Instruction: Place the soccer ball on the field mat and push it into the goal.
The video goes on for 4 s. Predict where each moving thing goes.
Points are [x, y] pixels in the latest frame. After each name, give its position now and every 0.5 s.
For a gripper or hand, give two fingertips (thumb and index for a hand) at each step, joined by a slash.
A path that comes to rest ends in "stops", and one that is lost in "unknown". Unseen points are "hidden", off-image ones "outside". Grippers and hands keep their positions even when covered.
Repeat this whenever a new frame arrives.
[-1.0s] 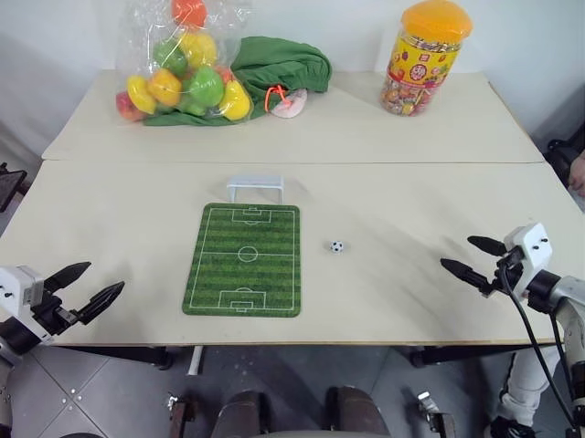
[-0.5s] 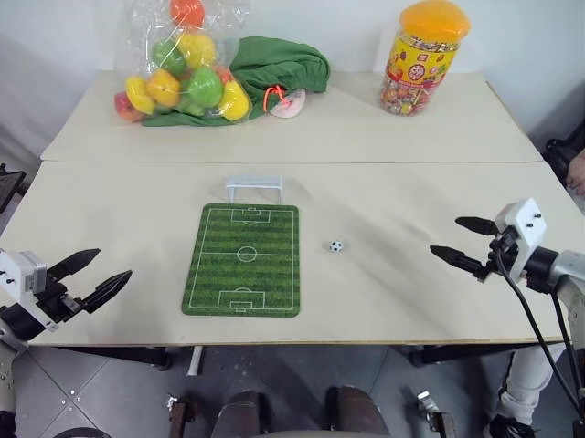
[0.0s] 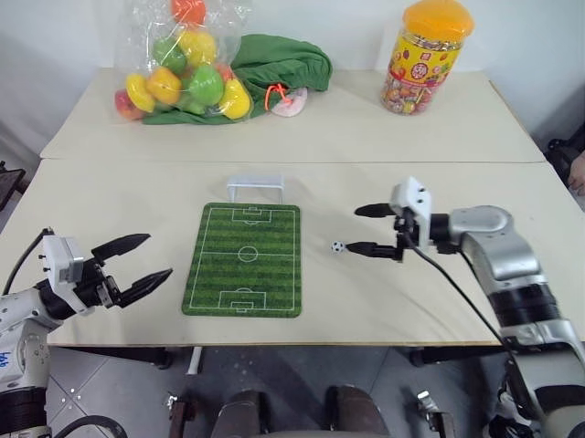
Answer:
small soccer ball: [336, 246] [335, 245] [314, 235] [261, 267] [241, 288] [226, 305] hidden [224, 278] [251, 198]
left gripper: [150, 235]/[173, 269] [154, 261]/[171, 300] [144, 265]/[165, 305] [137, 268]/[157, 308] [136, 267]/[156, 308] [135, 264]/[155, 305] [137, 264]/[156, 305] [137, 262]/[156, 303] [134, 245]/[156, 284]
right gripper: [355, 212]/[346, 246] [327, 233]/[324, 259] [305, 231]/[305, 245] [251, 259]/[253, 278] [230, 276]/[234, 299] [210, 288]/[215, 315] [204, 316]/[205, 320] [218, 287]/[218, 292] [246, 211]/[247, 215]
human hand: [569, 184]/[578, 194] [566, 181]/[574, 191] [555, 176]/[560, 185] [551, 176]/[557, 185] [552, 178]/[558, 186] stops

